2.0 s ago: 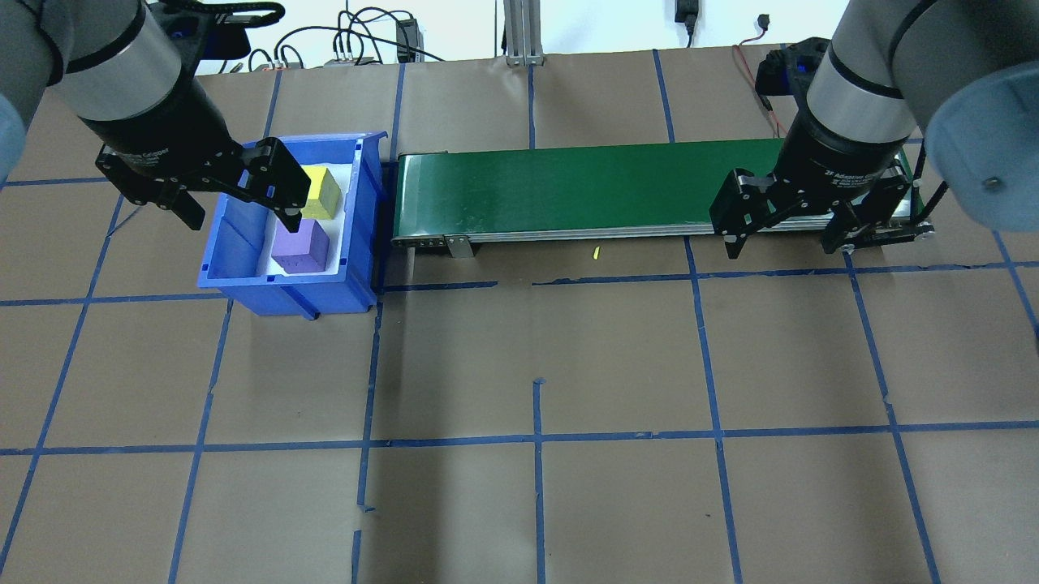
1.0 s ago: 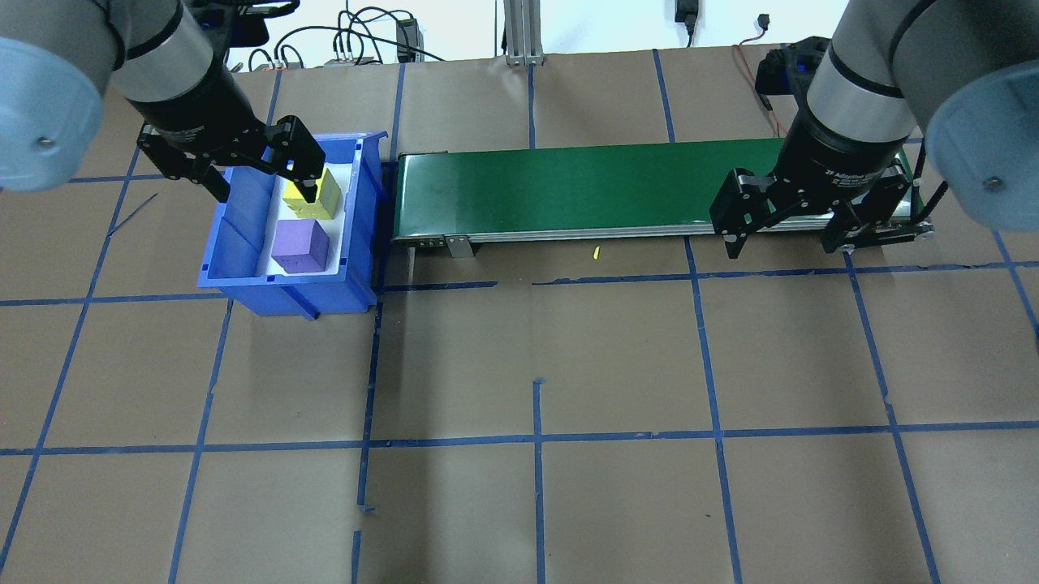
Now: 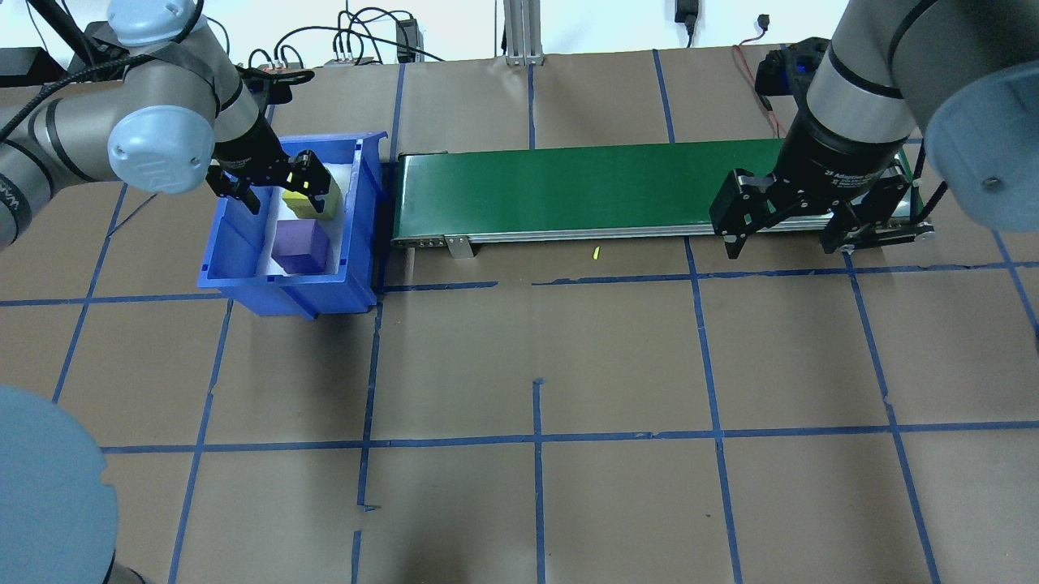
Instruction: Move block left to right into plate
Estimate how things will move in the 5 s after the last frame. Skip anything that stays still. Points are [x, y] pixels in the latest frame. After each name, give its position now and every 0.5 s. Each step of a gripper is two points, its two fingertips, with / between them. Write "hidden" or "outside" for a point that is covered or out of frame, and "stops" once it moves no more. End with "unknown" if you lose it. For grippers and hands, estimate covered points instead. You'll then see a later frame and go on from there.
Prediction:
purple block: [300, 247] [300, 247] [297, 239] [281, 193] [306, 154] [381, 156] [412, 172] [436, 182] [458, 180] [480, 179] [501, 178]
robot's left gripper: [259, 208]/[318, 207] [274, 240]/[324, 239] [293, 246]/[314, 246] [268, 191]/[290, 190] [295, 149]/[322, 147] [377, 154]/[403, 152] [402, 172]/[440, 170] [403, 175]/[460, 171] [388, 144]/[448, 138] [308, 127]/[370, 120] [277, 150]/[334, 149]
robot's right gripper: [733, 250]/[822, 246] [733, 250]/[822, 246] [733, 250]/[822, 246] [733, 250]/[822, 246] [733, 250]/[822, 246] [733, 250]/[822, 246] [733, 250]/[822, 246] [733, 250]/[822, 246] [728, 239]/[815, 235] [685, 190]/[759, 190] [645, 149]/[709, 158]

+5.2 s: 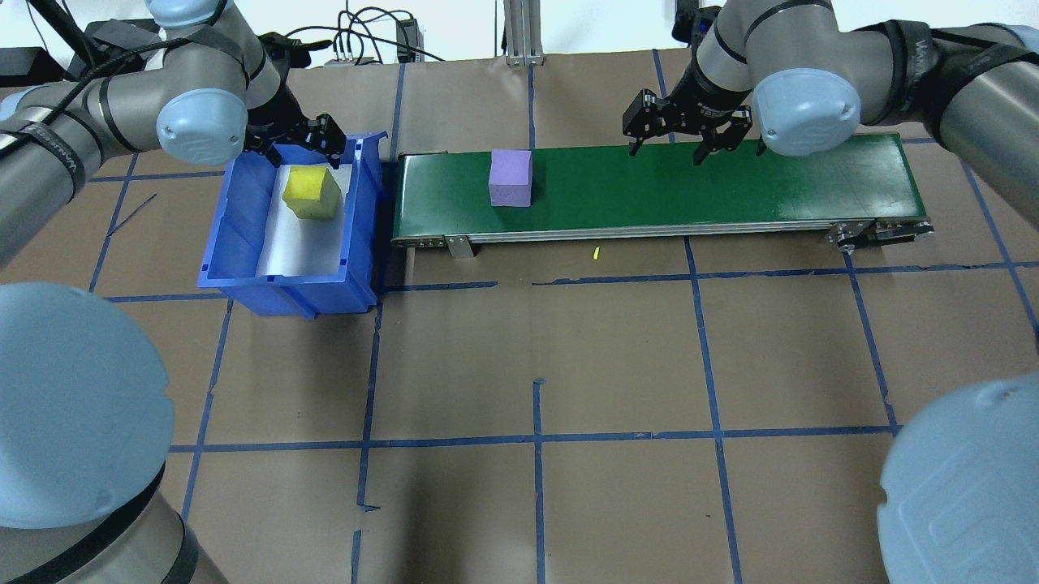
purple block: [510, 178] [533, 177] [557, 176] [577, 175] [599, 175] [621, 174] [642, 174] [676, 166] [821, 148] hidden hidden
yellow block: [312, 193] [312, 193] [311, 190] [301, 173] [312, 156] [373, 155] [416, 169] [427, 174] [432, 179] [442, 183] [459, 183]
robot's left gripper: [280, 161]/[335, 163] [292, 178]/[339, 181] [309, 190]/[327, 191] [296, 167]/[315, 168] [294, 147]/[315, 145] [372, 153]/[392, 151] [411, 165]/[430, 165] [423, 169]/[442, 168] [417, 168]/[454, 167] [407, 174]/[463, 173] [352, 139]/[420, 139]
robot's right gripper: [634, 150]/[694, 160] [621, 158]/[678, 170] [619, 159]/[676, 172] [620, 160]/[676, 173] [616, 161]/[673, 174] [614, 163]/[670, 177] [616, 169]/[662, 180] [649, 176]/[668, 177] [781, 151]/[801, 142] [1014, 202]/[1031, 188] outside

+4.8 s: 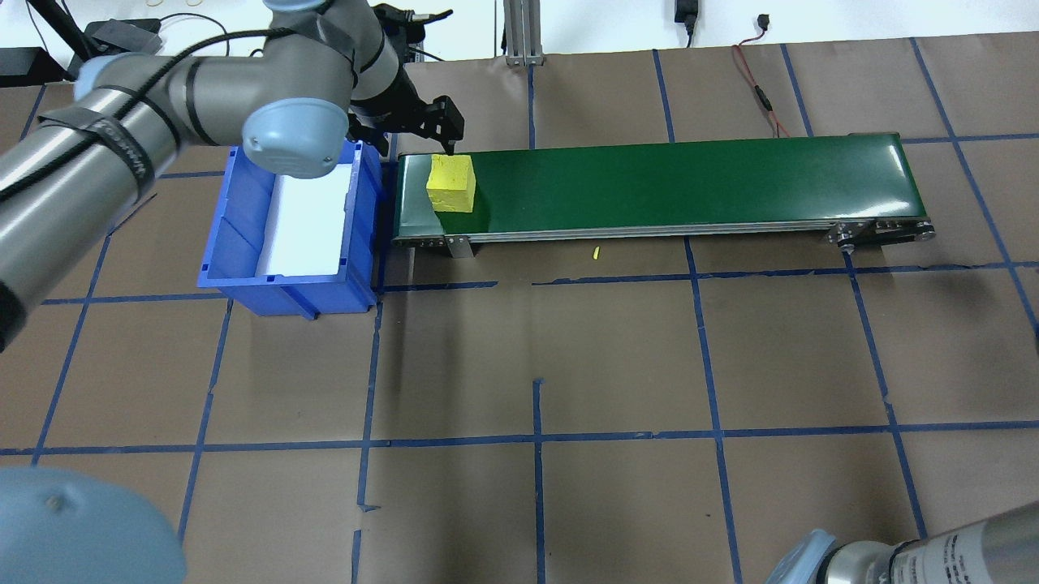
yellow block: [451, 183] [471, 182] [491, 182] [512, 180] [534, 180] [556, 179] [576, 178] [599, 177] [621, 177] [642, 175] [662, 174]
robot's left gripper: [389, 152]/[449, 151] [277, 143]/[357, 144] [197, 177]/[288, 180] [182, 183]/[272, 187] [213, 189]/[299, 186] [215, 194]/[298, 194] [211, 192]/[295, 192] [180, 194]/[269, 199] [187, 195]/[274, 199] [200, 196]/[285, 198] [195, 198]/[282, 199]
robot's right gripper: outside outside outside [1004, 264]/outside [853, 187]/[914, 176] [721, 145]/[781, 154] [666, 138]/[720, 160] [640, 144]/[692, 170] [629, 145]/[680, 173] [626, 153]/[675, 180] [640, 170]/[670, 183]

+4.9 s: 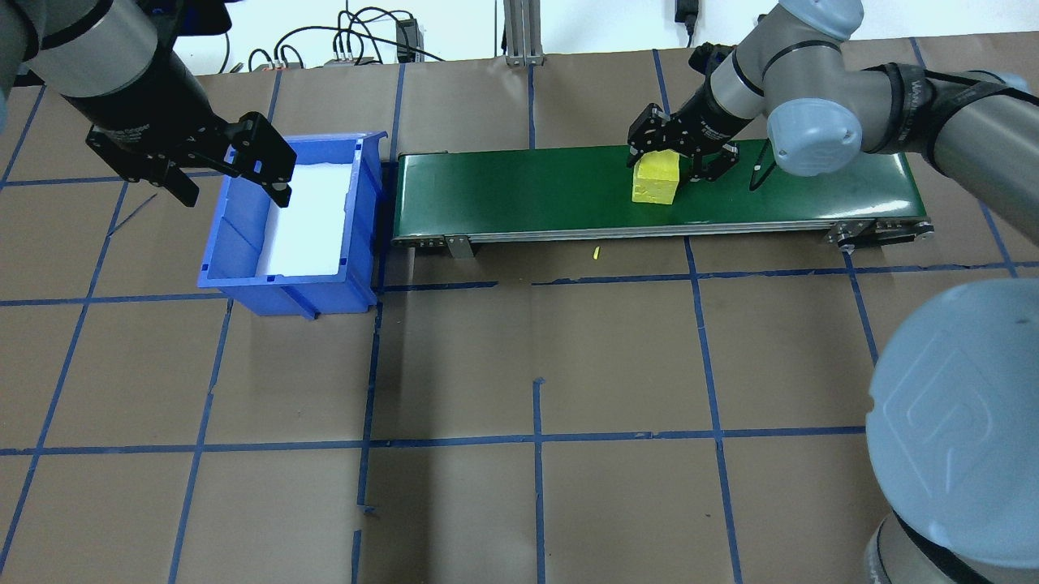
yellow block: [656, 175] [708, 164] [885, 151] [1037, 245] hidden hidden hidden hidden hidden hidden hidden
robot's left gripper: [196, 197]/[283, 199] [170, 198]/[261, 200] [182, 203]/[271, 202] [185, 204]/[274, 203] stops
robot's right gripper: [636, 168]/[666, 182] [687, 168]/[714, 168] [871, 158]/[899, 144] outside outside outside outside outside [856, 240]/[923, 235] [746, 182]/[820, 176] [701, 171]/[782, 163]

